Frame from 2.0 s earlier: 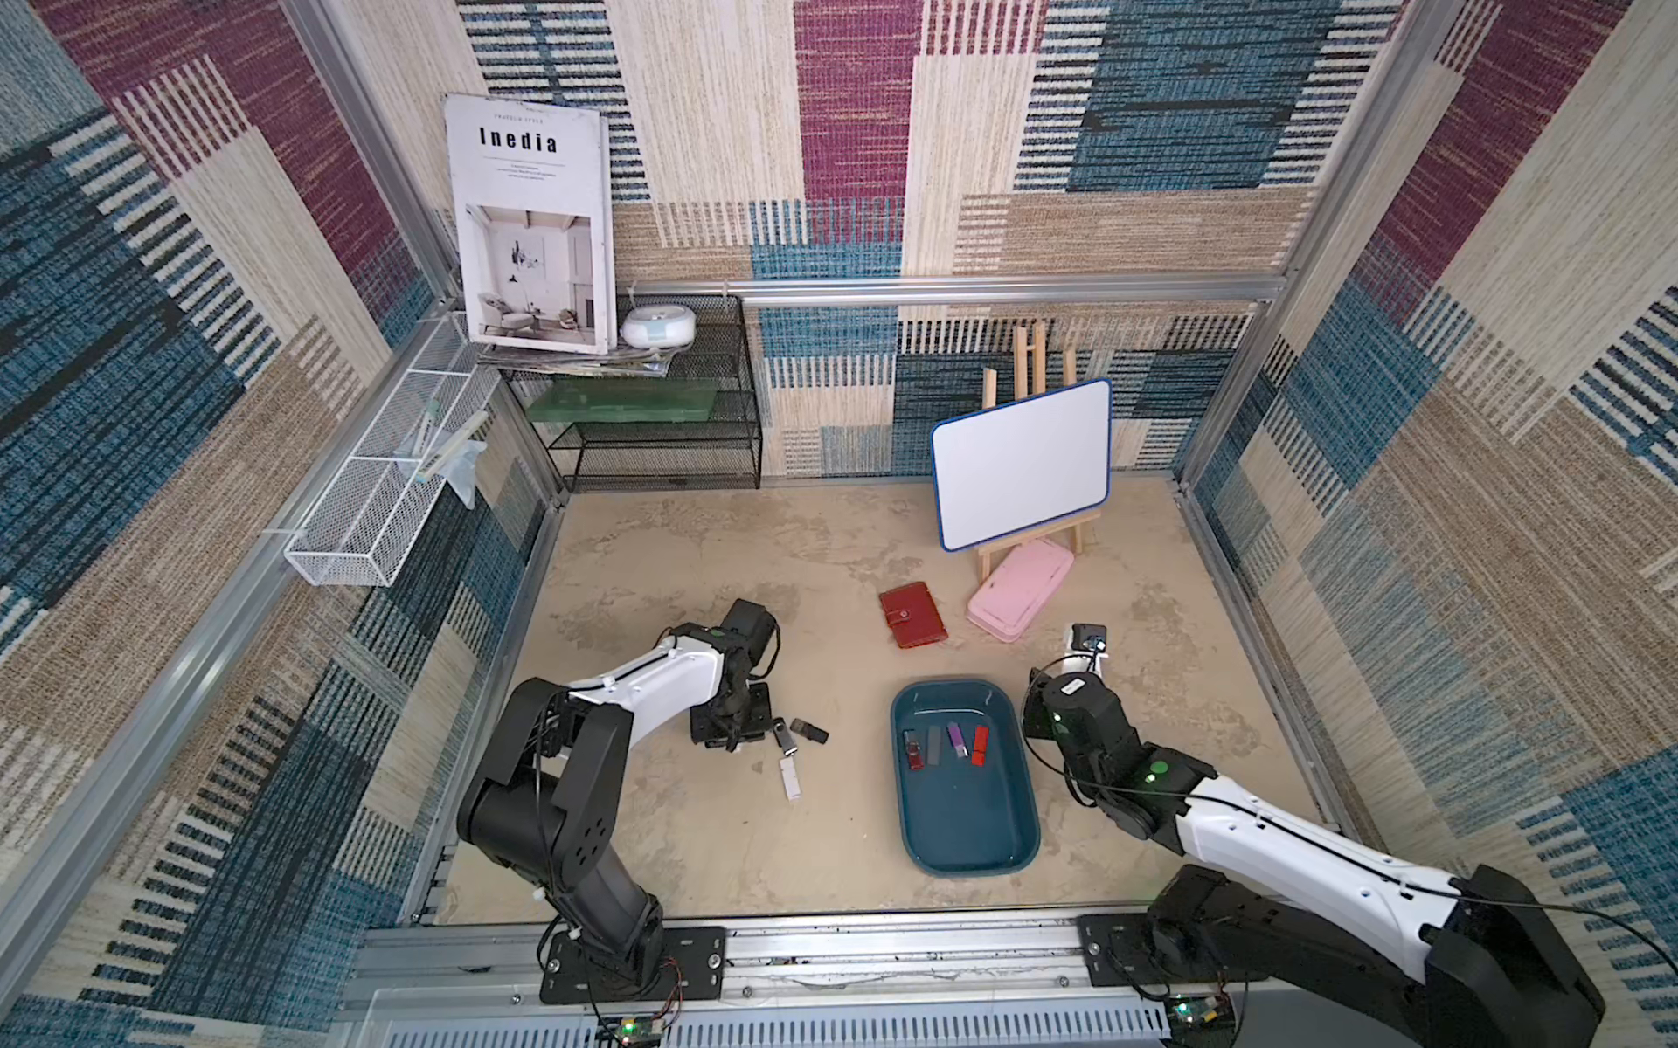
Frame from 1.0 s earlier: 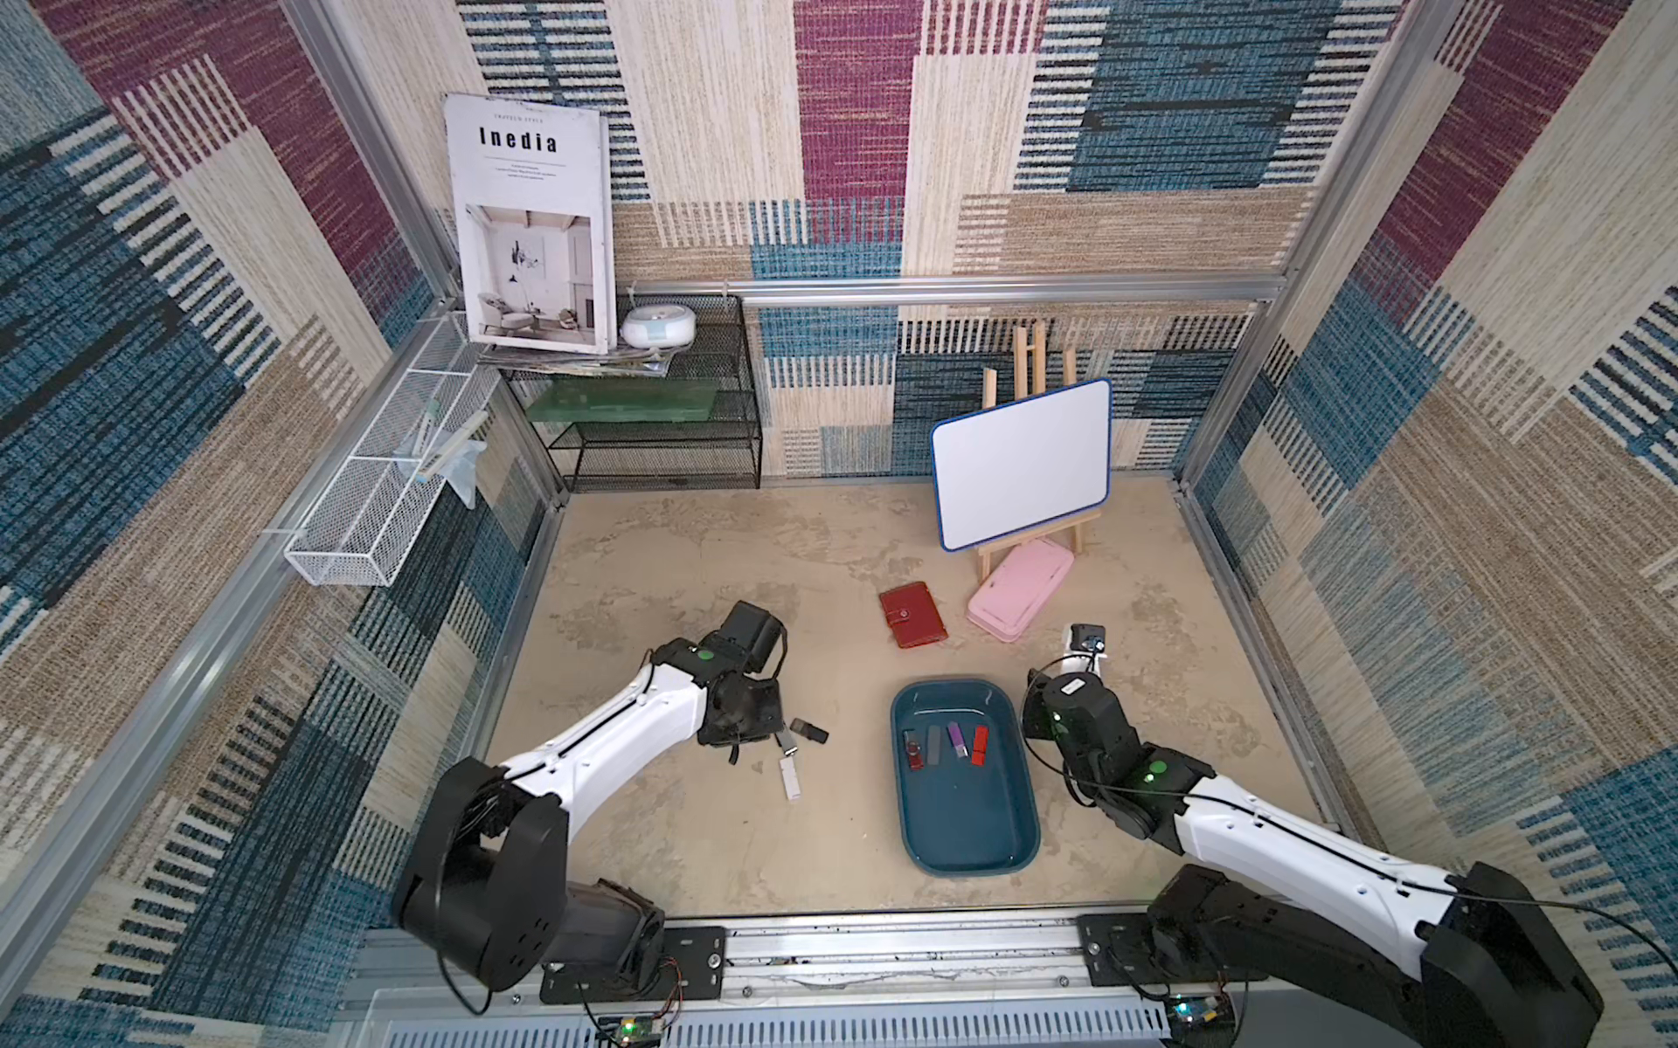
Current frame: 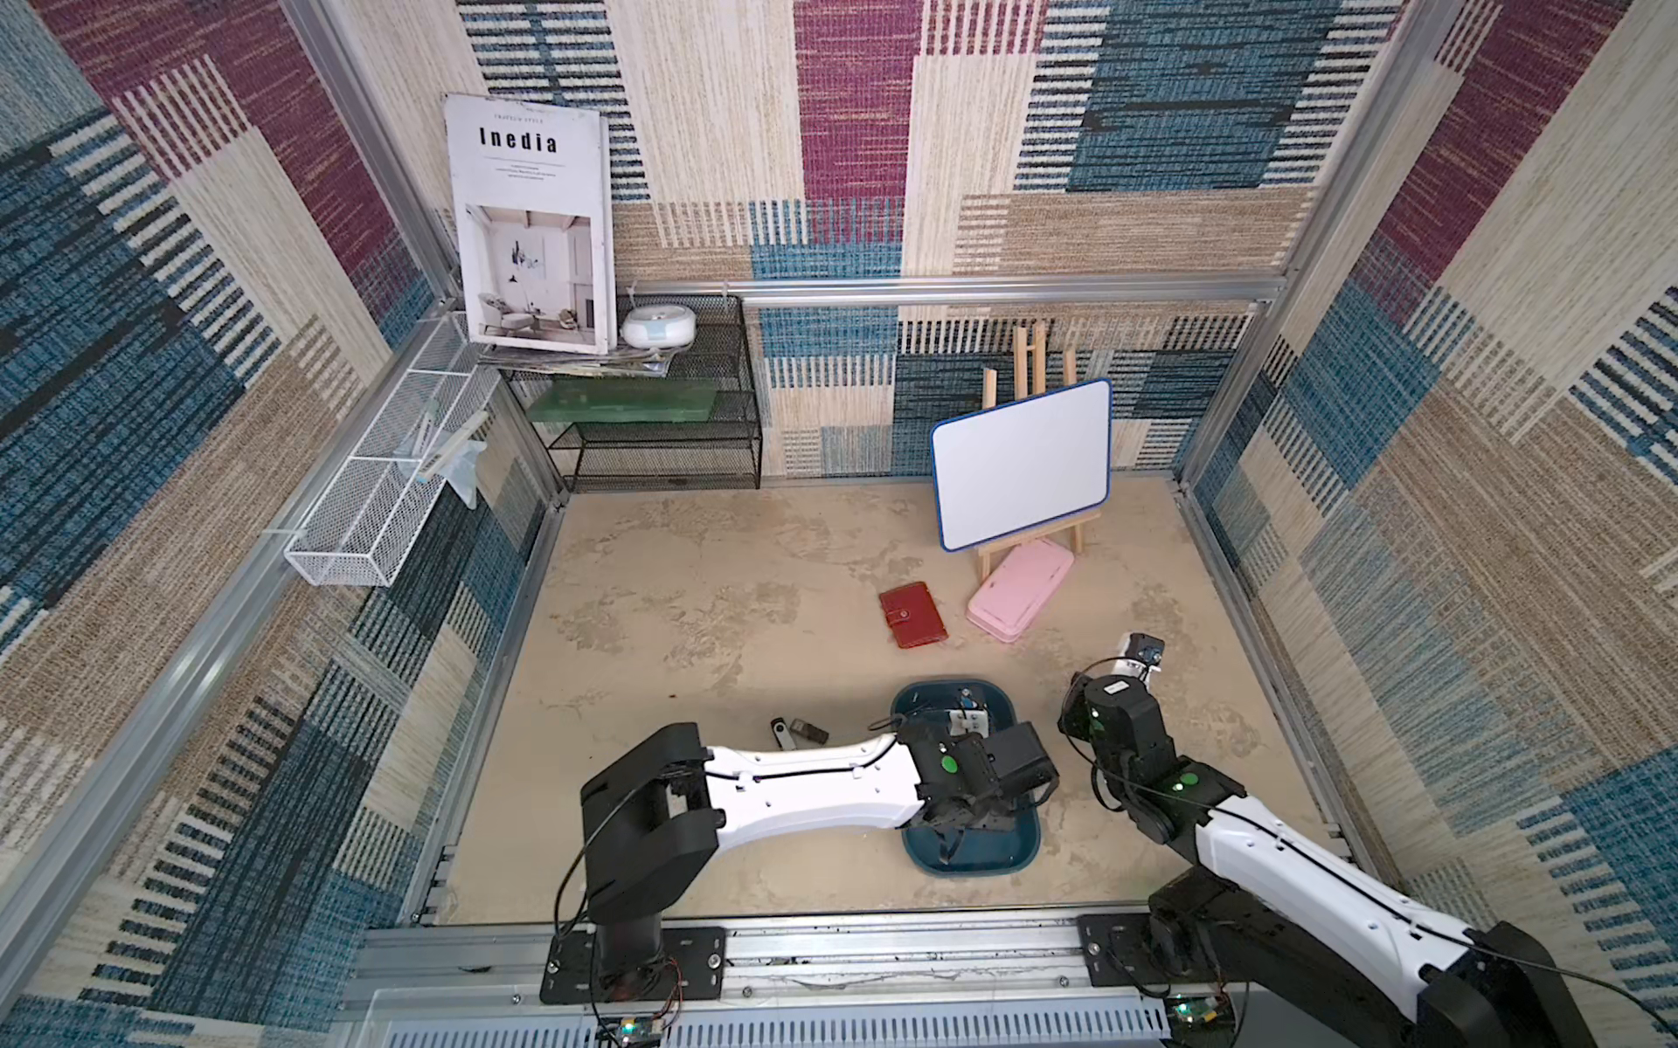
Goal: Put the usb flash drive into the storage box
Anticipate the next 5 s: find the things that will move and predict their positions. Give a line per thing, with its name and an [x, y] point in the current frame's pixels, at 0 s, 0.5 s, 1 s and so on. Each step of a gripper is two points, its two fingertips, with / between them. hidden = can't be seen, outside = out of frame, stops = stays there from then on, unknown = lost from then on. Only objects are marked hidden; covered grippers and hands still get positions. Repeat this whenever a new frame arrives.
robot's left gripper: [974, 799]/[987, 800] [987, 804]/[999, 804] [978, 806]/[1006, 807] [914, 748]/[944, 749] [672, 714]/[711, 703] [677, 728]/[715, 721] stops
robot's right gripper: [1076, 676]/[1104, 686] [1075, 677]/[1103, 687] [1074, 678]/[1102, 688] [1068, 671]/[1096, 679] [940, 639]/[964, 632] [816, 725]/[836, 704] [802, 745]/[819, 721] [800, 740]/[812, 722] [805, 741]/[813, 729] [824, 694]/[834, 684] [932, 730]/[946, 724]

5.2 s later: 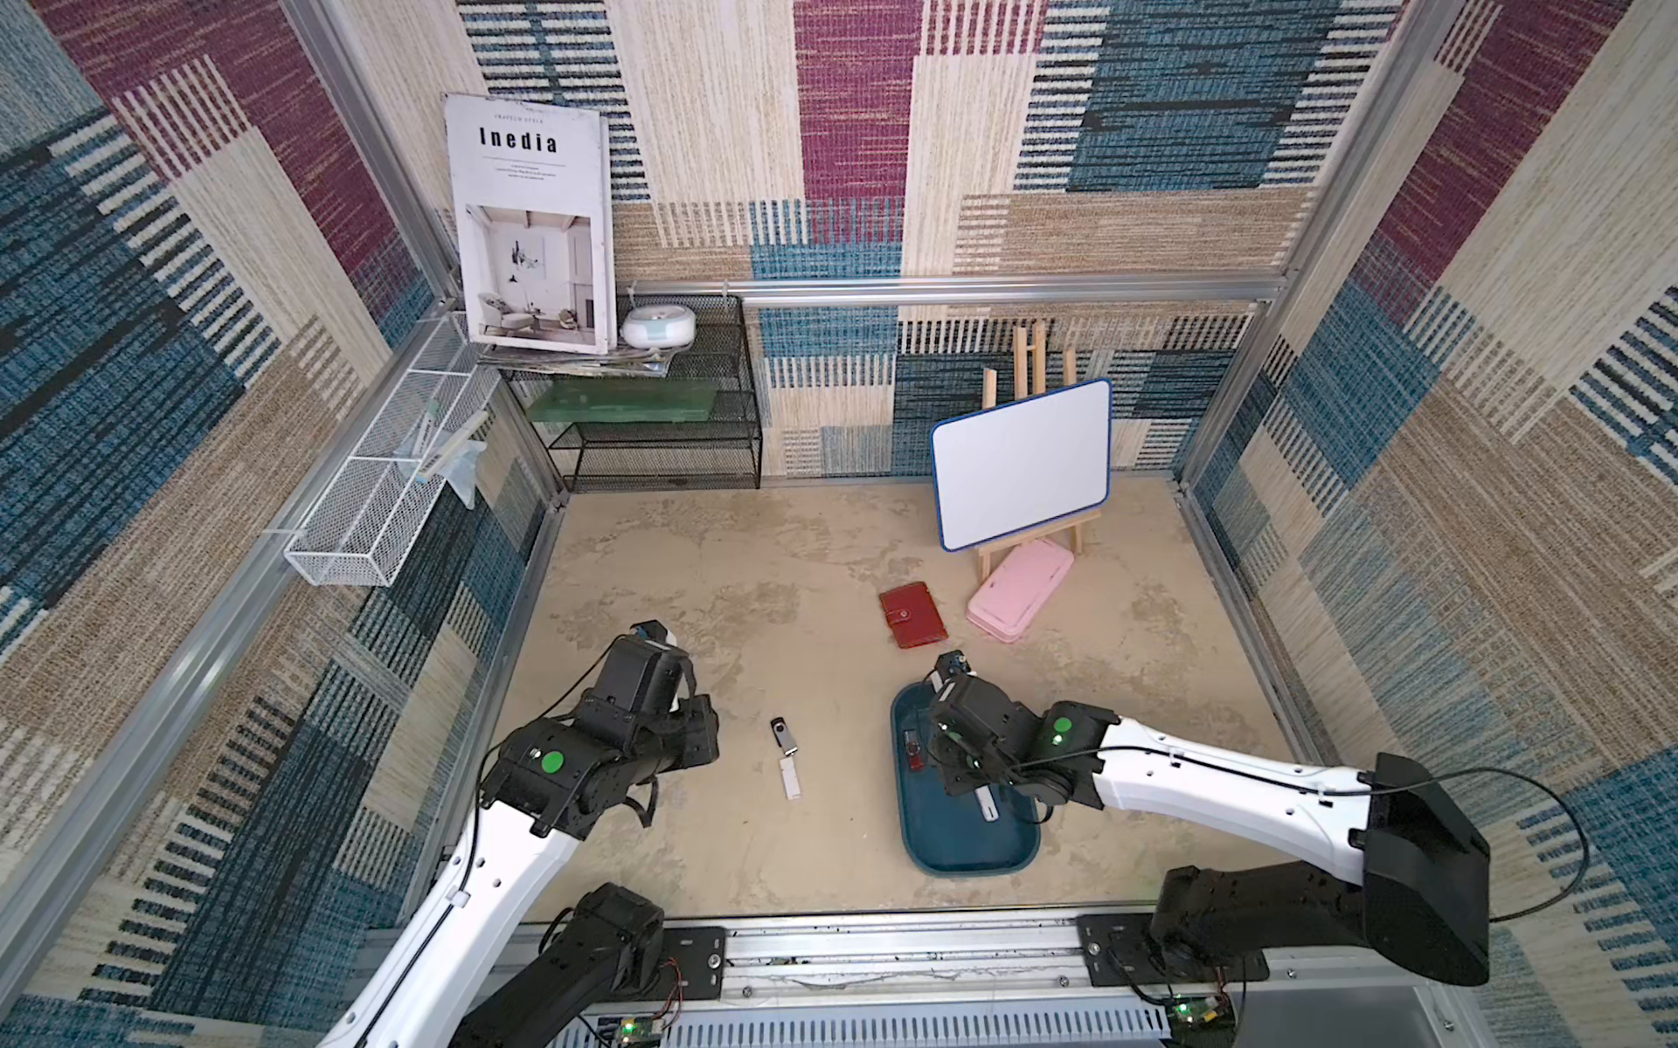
robot's left gripper: [677, 728]/[716, 720] [677, 729]/[717, 721] [678, 729]/[717, 722] [679, 730]/[719, 722] [720, 747]/[755, 740] [773, 748]/[806, 741] [776, 745]/[806, 739] [778, 743]/[801, 739] [788, 735]/[796, 734] [877, 755]/[889, 755] [950, 786]/[963, 787]
robot's right gripper: [940, 753]/[954, 748] [945, 786]/[958, 782] [956, 792]/[969, 788] [943, 783]/[968, 778] [983, 685]/[1012, 683] [1017, 671]/[1048, 671] [1017, 672]/[1048, 672] [1015, 676]/[1046, 676] [1014, 674]/[1046, 674] [1028, 670]/[1059, 672] [1047, 671]/[1079, 676]

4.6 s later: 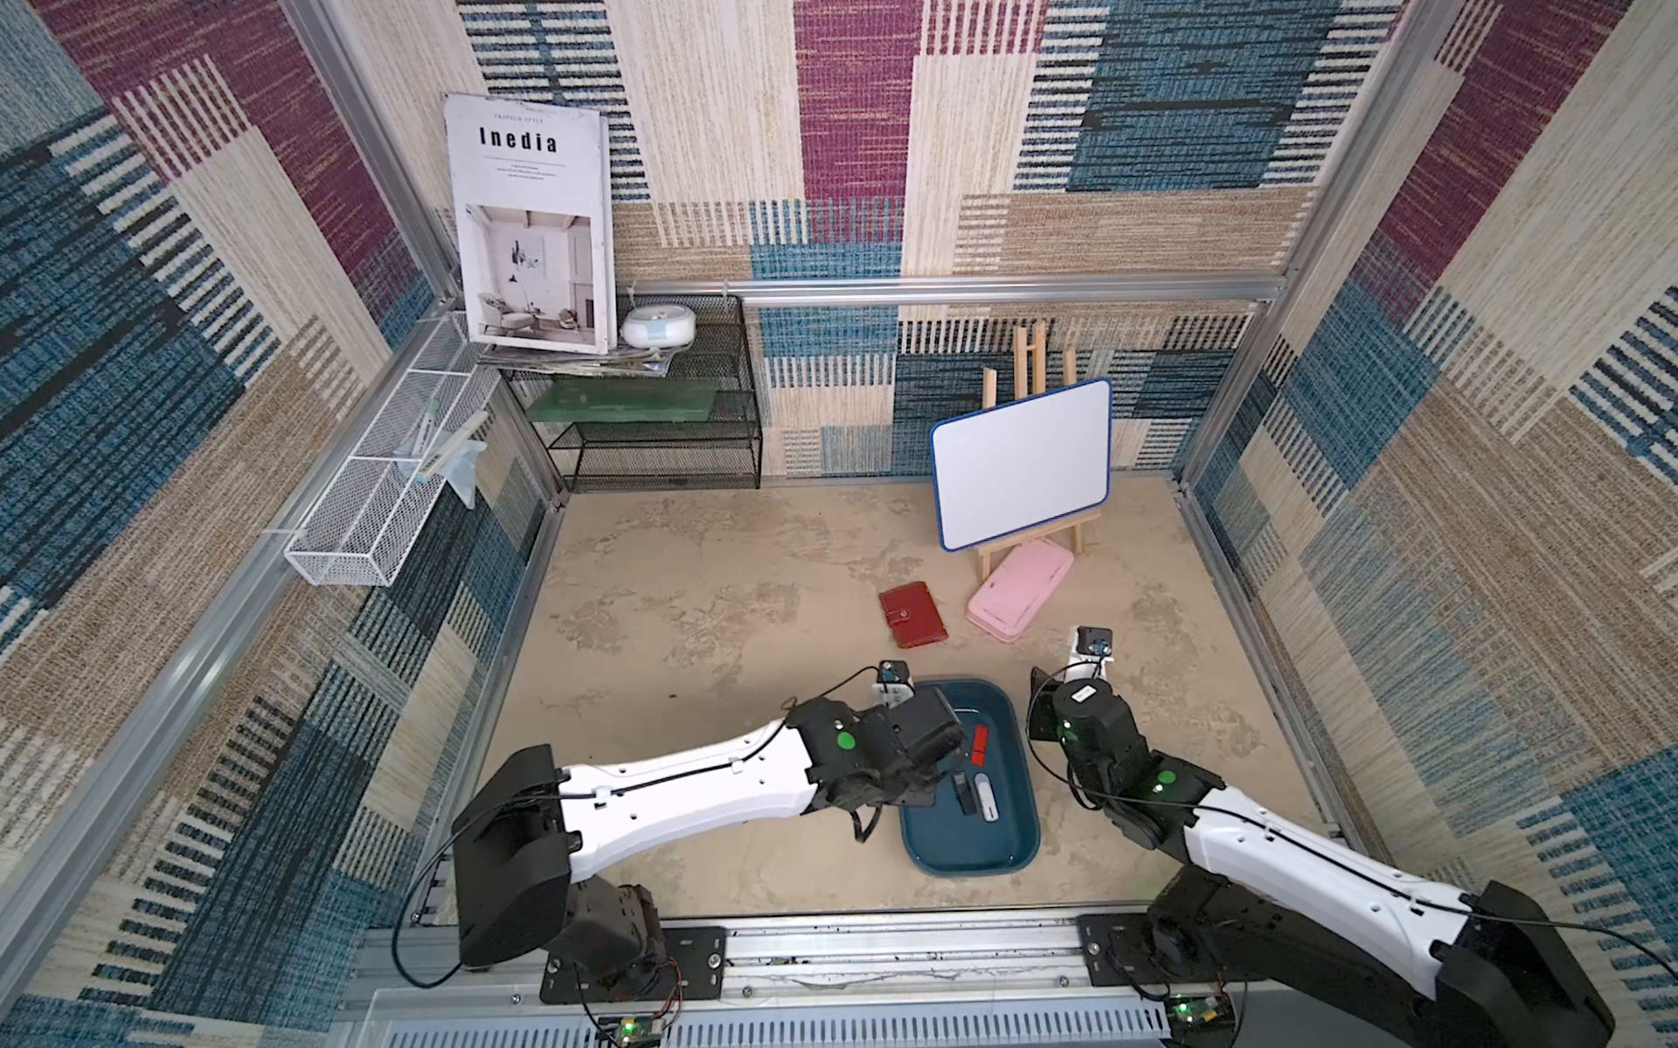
robot's left gripper: [900, 771]/[913, 772] [945, 789]/[958, 789] [936, 795]/[948, 796] [929, 796]/[959, 797] [843, 727]/[874, 725] [636, 715]/[675, 698] stops
robot's right gripper: [1034, 671]/[1066, 674] [1048, 670]/[1080, 676] [1049, 670]/[1081, 676] [1049, 670]/[1081, 676] [1044, 663]/[1075, 668] [867, 668]/[895, 661] [781, 771]/[811, 757] [773, 787]/[802, 771] [785, 783]/[800, 774] [791, 768]/[803, 760] [899, 717]/[913, 713]

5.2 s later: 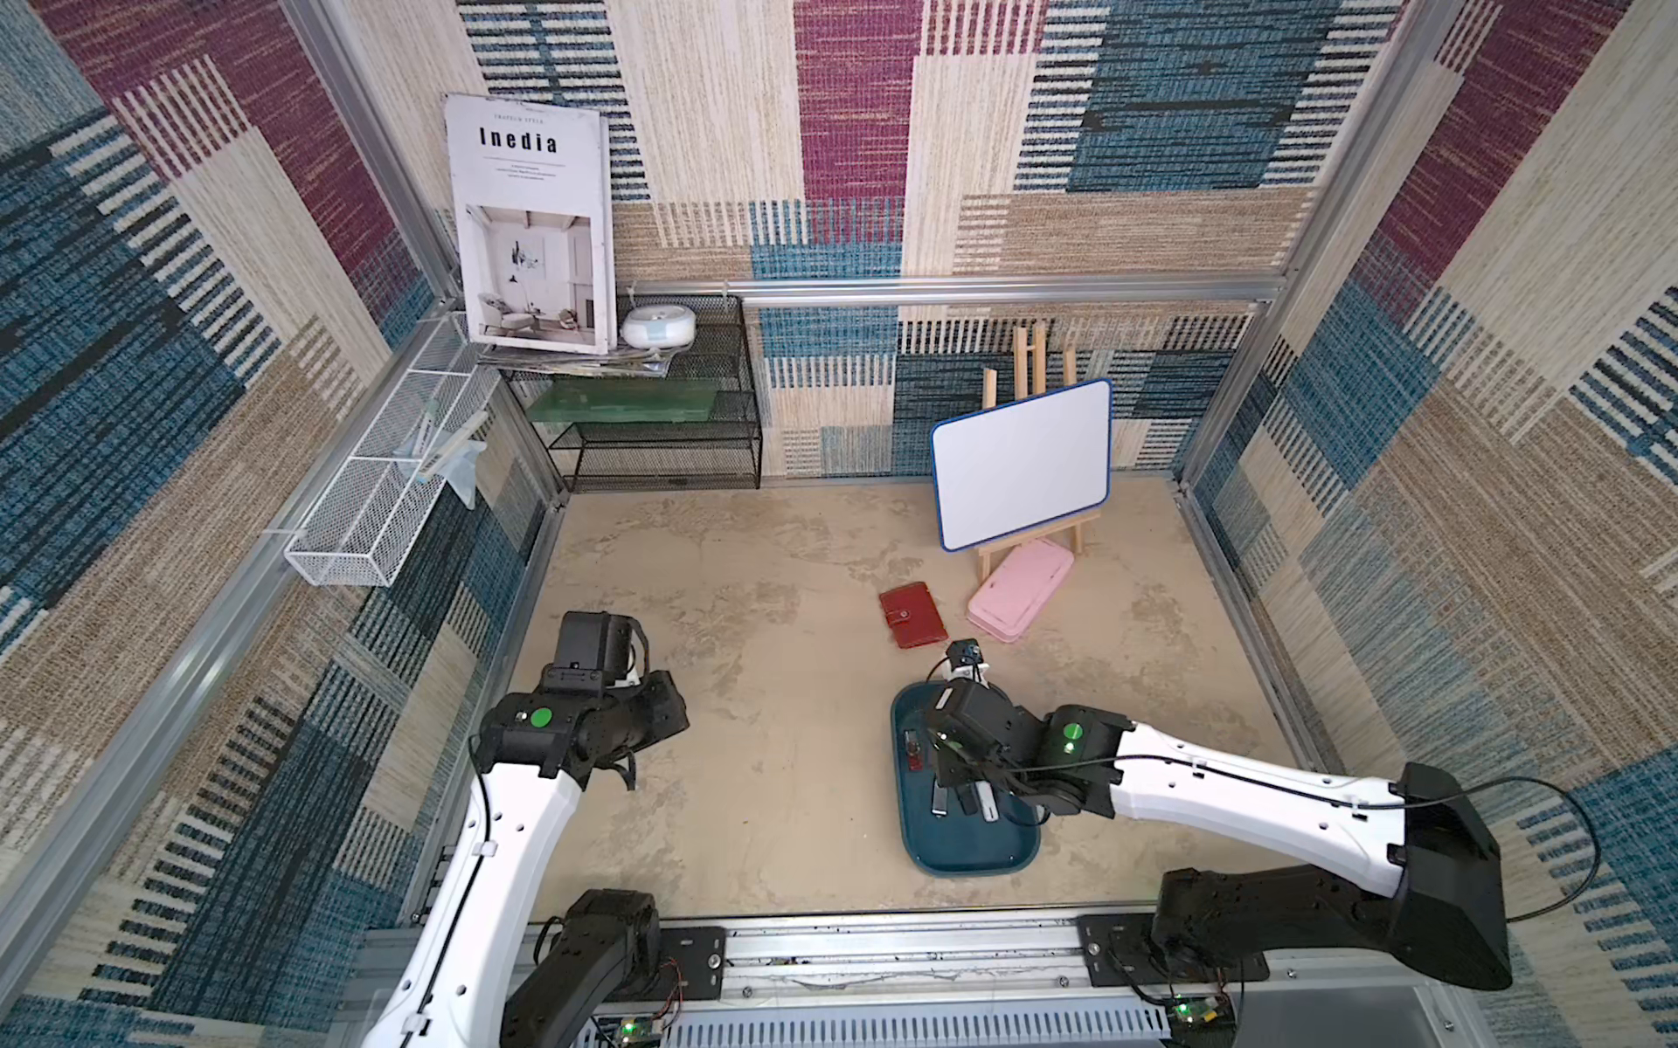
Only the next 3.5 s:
robot's left gripper: [646, 721]/[683, 704] [648, 722]/[685, 705] [649, 723]/[687, 705] [650, 720]/[688, 703] [639, 674]/[705, 648] [619, 684]/[686, 667] [647, 644]/[711, 645] [643, 627]/[705, 627]
robot's right gripper: [937, 737]/[951, 734] [914, 786]/[927, 783] [906, 803]/[923, 799] [897, 777]/[924, 772] [1037, 617]/[1100, 622] [1131, 636]/[1200, 662] [1134, 641]/[1205, 665] [1111, 604]/[1182, 615]

